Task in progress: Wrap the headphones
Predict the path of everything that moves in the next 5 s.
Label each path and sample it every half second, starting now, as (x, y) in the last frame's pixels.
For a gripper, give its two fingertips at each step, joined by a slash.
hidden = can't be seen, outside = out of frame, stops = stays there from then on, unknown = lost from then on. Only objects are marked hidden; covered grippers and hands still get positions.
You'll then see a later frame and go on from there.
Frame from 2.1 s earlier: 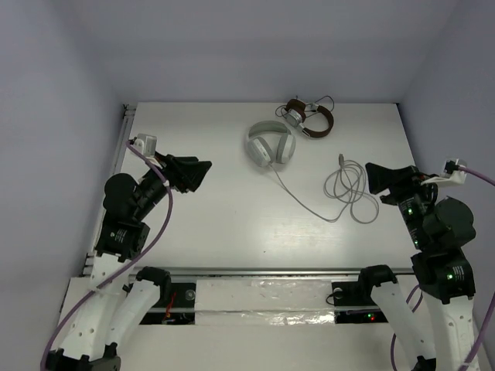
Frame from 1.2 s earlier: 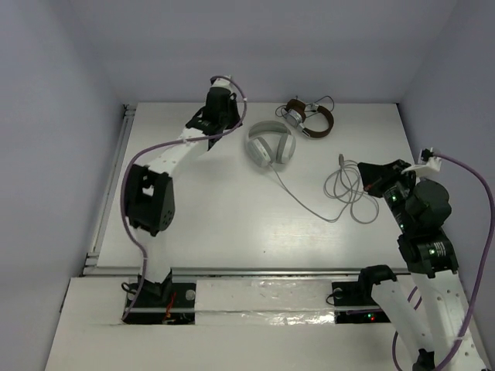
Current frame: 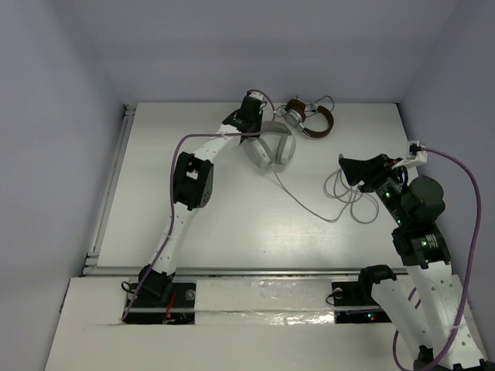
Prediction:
white headphones with cable: (271, 144) (265, 158) (265, 160) (268, 158) (269, 152) (256, 141) (246, 115) (243, 97) stops
robot's left gripper: (251, 132)/(255, 132) (236, 154)/(240, 154) (231, 153)/(247, 152) (235, 151)/(250, 153) (244, 153)/(245, 153) (227, 124)/(228, 124) (220, 113)/(221, 113) (216, 86)/(217, 86) stops
robot's right gripper: (341, 157)/(353, 159) (338, 160)/(349, 161) (335, 161)/(346, 161) (333, 163)/(344, 164) (335, 163)/(342, 163) (311, 163)/(320, 162) (279, 181)/(291, 173) (294, 173)/(296, 172) (293, 170)/(311, 159) (287, 166)/(304, 159) (282, 165)/(297, 159)

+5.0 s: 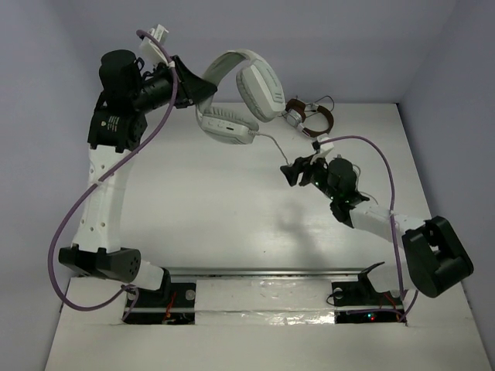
white headphones with cable: (242, 97) (236, 101) (231, 130) (253, 194) (269, 215) (271, 213) (272, 201) (280, 159) (276, 130) (266, 95) (246, 88)
robot's left gripper: (214, 86)/(215, 86) (212, 97)/(213, 96) (197, 129)/(198, 128) (234, 195)/(235, 195) (249, 201)/(250, 201) (258, 193)/(258, 193) (263, 179)/(264, 180) (255, 134)/(255, 134) (245, 115)/(246, 115) (226, 82)/(227, 82) (199, 83)/(200, 82)
robot's right gripper: (282, 165)/(297, 159) (283, 170)/(283, 170) (330, 131)/(331, 132) (331, 68)/(331, 68) (322, 76)/(322, 76) (317, 117)/(317, 117) (308, 126)/(308, 126) (279, 167)/(279, 167) (261, 192)/(263, 187) (249, 226)/(249, 220) (236, 262)/(236, 259)

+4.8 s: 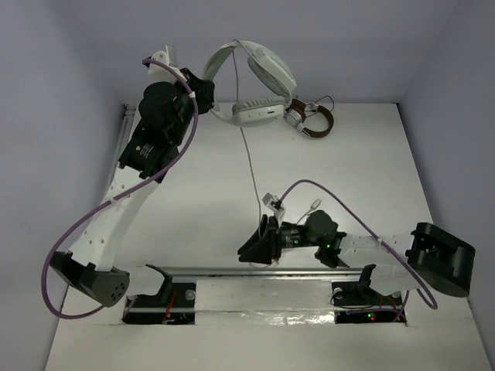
white headphones with cable: (254, 85) (230, 95) (252, 143) (260, 159) (258, 185) (262, 182) (264, 162) (269, 161) (279, 152) (295, 118) (291, 91)
robot's left gripper: (209, 82)/(210, 82) (187, 98)/(188, 98) (217, 137)/(218, 137) (224, 144)/(225, 144) (226, 163)/(227, 164) (233, 160)/(234, 161) (228, 133)/(229, 133) (232, 134)/(233, 134) (246, 126)/(247, 127) (259, 103)/(260, 103) (249, 80)/(250, 80)
robot's right gripper: (239, 255)/(238, 249) (237, 257)/(237, 257) (262, 207)/(262, 207) (296, 182)/(296, 182) (314, 154)/(314, 154) (310, 155)/(310, 155) (298, 166)/(298, 166) (294, 165)/(294, 165) (278, 171)/(282, 170) (256, 185)/(261, 182) (239, 208)/(241, 207)

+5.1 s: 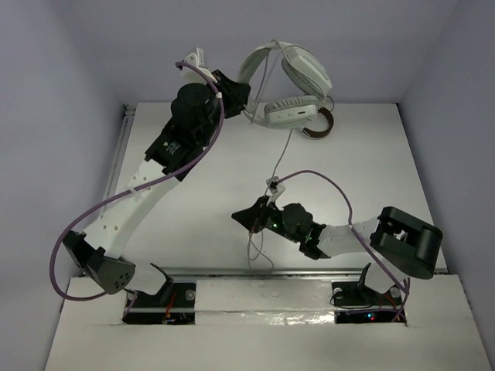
white headphones with cable: (288, 87) (270, 115) (278, 172) (274, 203) (268, 211) (270, 212) (277, 200) (284, 186) (292, 163) (296, 137) (297, 127)
robot's left gripper: (245, 85)/(246, 84) (226, 109)/(227, 109) (240, 166)/(241, 166) (240, 185)/(241, 185) (236, 190)/(237, 190) (234, 183)/(235, 183) (255, 169)/(256, 170) (266, 155)/(267, 156) (274, 132)/(274, 132) (273, 113)/(273, 113) (271, 99)/(272, 99)
robot's right gripper: (235, 212)/(235, 212) (217, 239)/(217, 239) (259, 223)/(259, 223) (293, 206)/(293, 206) (320, 183)/(320, 183) (324, 183)/(324, 183) (295, 188)/(297, 188) (282, 192)/(291, 187) (269, 205)/(277, 198) (279, 197)/(282, 195) (298, 195)/(303, 193)

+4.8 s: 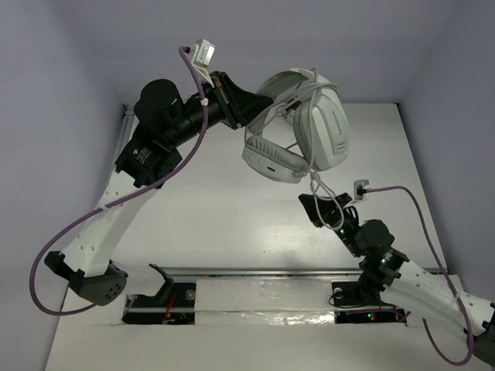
white headphones with cable: (297, 127) (297, 127) (295, 127) (293, 128) (292, 128) (295, 117) (276, 75) (223, 22) (209, 34) (248, 74) (267, 108)
robot's left gripper: (270, 99)/(271, 99) (269, 102)/(270, 102) (268, 102)/(268, 102) (263, 102)/(264, 102) (263, 102)/(264, 102) (265, 106)/(266, 107) (255, 55)/(256, 55) (176, 20)/(177, 19) (161, 34)/(162, 33) (209, 74)/(210, 74) (225, 97)/(226, 96)
robot's right gripper: (300, 194)/(301, 194) (304, 192)/(308, 192) (291, 188)/(306, 183) (286, 182)/(287, 182) (288, 192)/(301, 183) (273, 182)/(278, 178) (261, 215)/(261, 215) (257, 261)/(257, 261) (272, 248)/(290, 247) (302, 186)/(311, 184) (260, 163)/(280, 156)

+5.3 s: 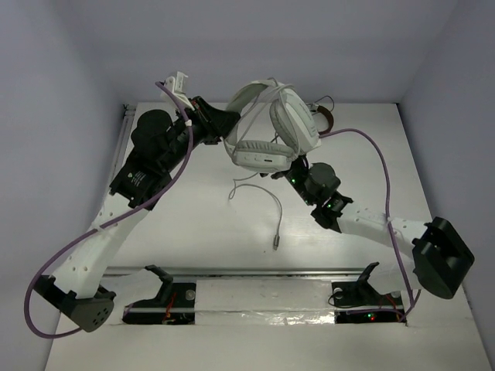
white headphones with cable: (274, 128) (279, 127) (270, 108) (252, 89) (233, 101) (239, 132) (261, 165) (274, 198) (275, 217) (273, 219) (269, 211)
robot's left gripper: (236, 113)/(237, 113) (245, 116)/(246, 116) (241, 98)/(242, 98) (205, 85)/(206, 84) (180, 97)/(182, 97) (195, 123)/(196, 123) (229, 146)/(230, 146) (250, 168)/(251, 169) (256, 185)/(256, 186) (249, 179)/(250, 180) (260, 173)/(261, 174)
robot's right gripper: (254, 152)/(269, 147) (246, 159)/(249, 157) (222, 199)/(224, 196) (208, 253)/(208, 250) (211, 297)/(211, 297) (243, 241)/(243, 241) (269, 203)/(269, 203) (279, 173)/(279, 173) (315, 147)/(315, 147) (320, 169)/(320, 169) (302, 180)/(302, 180)

